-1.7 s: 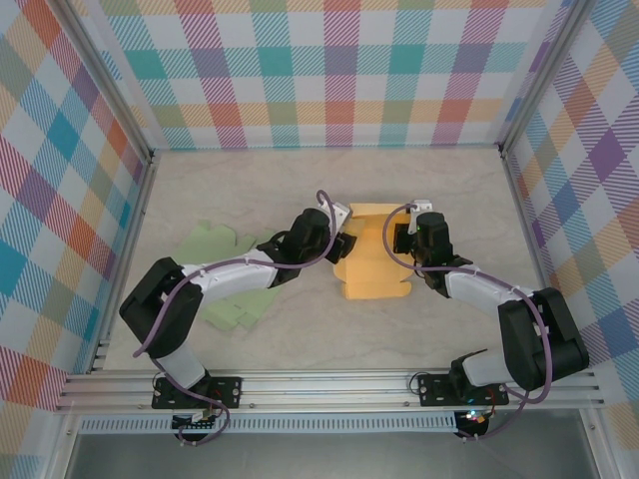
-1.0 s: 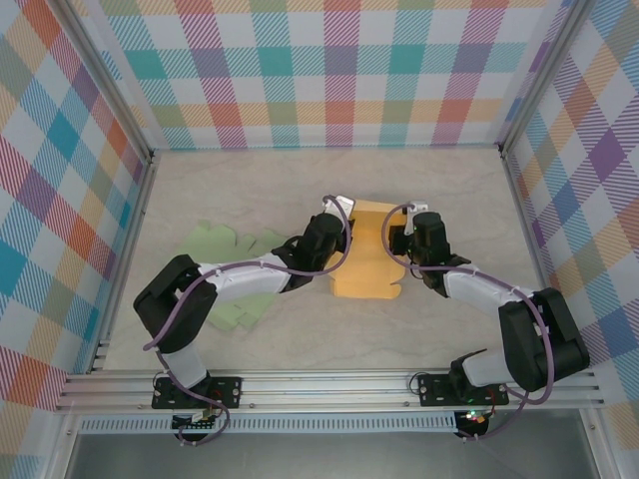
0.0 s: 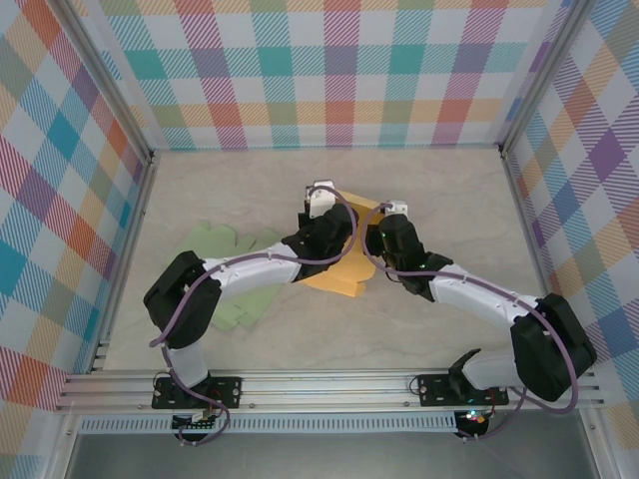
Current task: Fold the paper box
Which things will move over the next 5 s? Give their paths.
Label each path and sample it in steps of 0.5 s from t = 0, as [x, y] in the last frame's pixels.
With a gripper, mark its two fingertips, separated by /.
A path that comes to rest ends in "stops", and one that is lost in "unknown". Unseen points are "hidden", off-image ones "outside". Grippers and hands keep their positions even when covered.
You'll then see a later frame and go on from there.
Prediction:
orange paper box: [344, 244] [344, 248] [346, 253] [350, 255] [347, 252] [345, 251] [343, 254] [342, 257] [342, 257] [337, 255] [332, 253]
robot's left gripper: [311, 198]/[317, 197] [302, 208]/[318, 206] [298, 215]/[327, 214] [304, 218]/[328, 219] [316, 224]/[326, 226] [313, 217]/[314, 217] [325, 218]/[338, 221] [297, 215]/[325, 223] [296, 226]/[320, 236] [308, 225]/[324, 233] [314, 225]/[317, 226]
robot's right gripper: [374, 227]/[376, 227] [372, 233]/[374, 233] [379, 235]/[382, 235] [384, 241]/[387, 242] [384, 240]/[386, 241] [377, 247]/[379, 248] [377, 244]/[379, 245] [375, 242]/[378, 243] [373, 243]/[375, 244] stops

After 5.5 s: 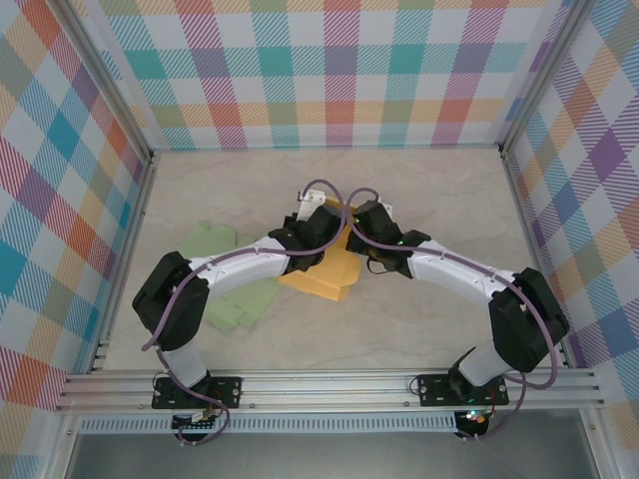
orange paper box: [326, 250] [338, 267] [350, 284] [359, 290] [364, 278] [361, 276] [351, 272] [351, 272] [351, 272] [351, 272] [357, 272]
robot's left gripper: [298, 215]/[300, 215] [294, 216]/[316, 217] [286, 223]/[323, 222] [271, 232]/[308, 229] [258, 232]/[295, 228] [217, 235]/[256, 224] [221, 239]/[260, 229] [248, 238]/[286, 235] [280, 240]/[300, 242] [298, 253]/[309, 255] [303, 271]/[314, 272]
robot's right gripper: [357, 235]/[360, 235] [361, 242]/[363, 242] [376, 259]/[378, 259] [380, 282]/[382, 281] [389, 276]/[391, 275] [391, 277]/[395, 274] [367, 264]/[397, 249] [358, 216]/[395, 205] [414, 255]/[454, 259] [388, 300]/[400, 305] [375, 285]/[382, 290]

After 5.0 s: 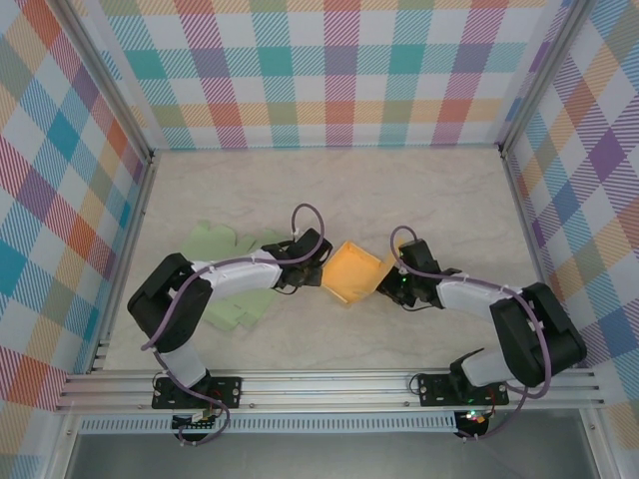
orange paper box: [357, 272] [363, 245] [363, 245] [364, 244] [363, 244] [363, 246] [363, 246] [362, 244] [357, 226] [350, 228] [350, 227]
robot's left gripper: [302, 270]/[313, 272] [331, 276]/[341, 276] [307, 236]/[324, 240] [324, 226]/[336, 238] [327, 228]/[334, 235] [324, 229]/[335, 238] [325, 228]/[338, 237] [324, 233]/[334, 241] [317, 233]/[323, 236] [318, 245]/[323, 247] [314, 236]/[330, 240]
robot's right gripper: [375, 285]/[382, 290] [381, 249]/[388, 255] [409, 237]/[428, 247] [423, 250]/[455, 267] [423, 252]/[455, 268] [423, 251]/[455, 267] [423, 246]/[456, 262] [423, 246]/[455, 262] [422, 245]/[455, 261] [423, 244]/[457, 258] [419, 243]/[453, 254]

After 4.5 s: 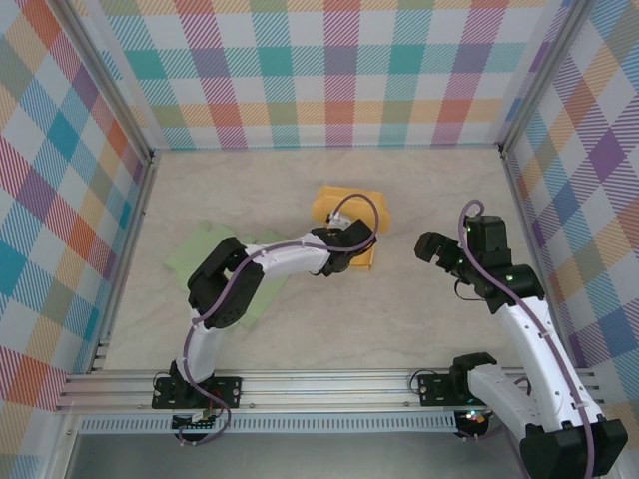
orange paper box: [350, 228] [350, 227] [349, 227] [348, 227] [348, 226] [349, 222] [347, 223] [349, 221] [350, 214] [350, 199] [347, 205]
robot's left gripper: [318, 245]/[323, 247] [314, 237]/[330, 240] [285, 201]/[314, 207] [303, 205]/[321, 212] [308, 207]/[318, 211] [311, 208]/[318, 211] [316, 210]/[318, 210] [317, 210]/[319, 211] [319, 210]/[321, 211] [325, 187]/[327, 187] [319, 198]/[322, 197]
robot's right gripper: [423, 244]/[457, 258] [419, 243]/[453, 254] [404, 226]/[433, 233] [389, 212]/[408, 215] [378, 214]/[393, 216] [375, 214]/[385, 214] [378, 213]/[387, 213] [381, 211]/[392, 210] [376, 209]/[377, 209] [377, 189]/[378, 189] [370, 198]/[370, 198]

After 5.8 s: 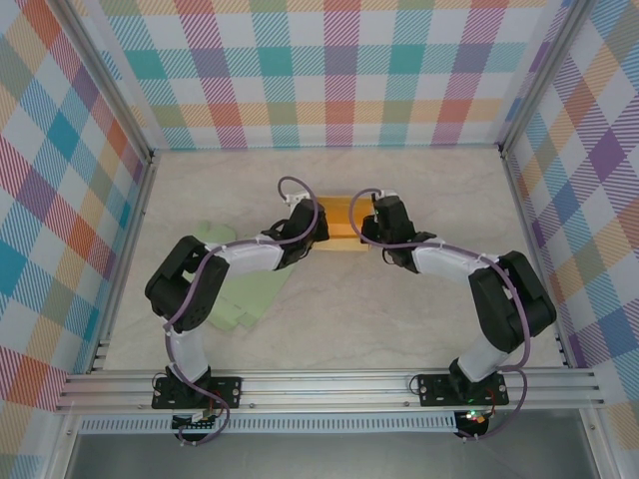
orange paper box: [341, 225] [343, 230] [345, 235] [345, 244] [344, 248] [344, 248] [345, 247] [347, 248] [349, 250] stops
robot's left gripper: [313, 221]/[320, 220] [297, 227]/[328, 223] [272, 225]/[307, 219] [270, 197]/[307, 192] [291, 206]/[325, 206] [291, 221]/[323, 221] [289, 230]/[320, 230] [287, 239]/[317, 239] [287, 247]/[316, 246] [289, 253]/[314, 252] [299, 255]/[318, 253]
robot's right gripper: [369, 221]/[370, 221] [371, 226]/[372, 226] [370, 228]/[372, 228] [364, 237]/[378, 235] [369, 236]/[397, 232] [362, 204]/[398, 202] [360, 218]/[389, 215] [363, 236]/[391, 233] [362, 239]/[389, 237] [363, 249]/[389, 248] [363, 251]/[388, 252]

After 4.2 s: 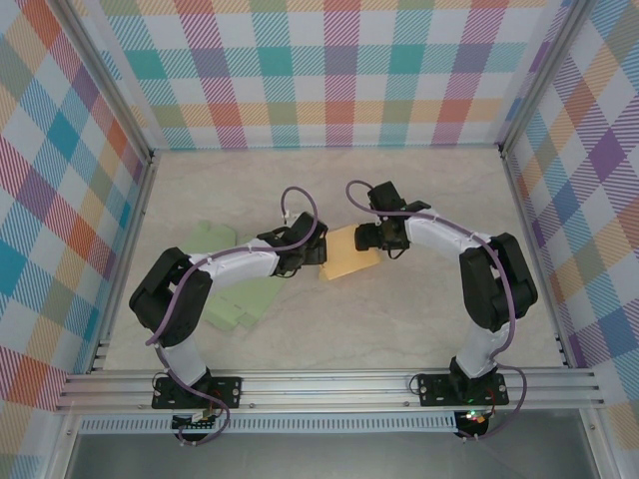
robot's left gripper: [288, 249]/[316, 248] [292, 254]/[315, 252] [301, 254]/[321, 253] [304, 251]/[326, 247] [306, 255]/[317, 251] [309, 251]/[313, 249] [309, 250]/[312, 249] [300, 253]/[307, 250] [269, 236]/[296, 233] [288, 241]/[313, 271] [313, 259]/[324, 294]
robot's right gripper: [362, 243]/[389, 242] [362, 249]/[388, 249] [363, 242]/[393, 246] [368, 235]/[395, 246] [363, 240]/[386, 254] [358, 242]/[376, 255] [355, 243]/[366, 254] [356, 246]/[362, 252] [357, 245]/[362, 253] [358, 247]/[362, 256] [359, 252]/[363, 261]

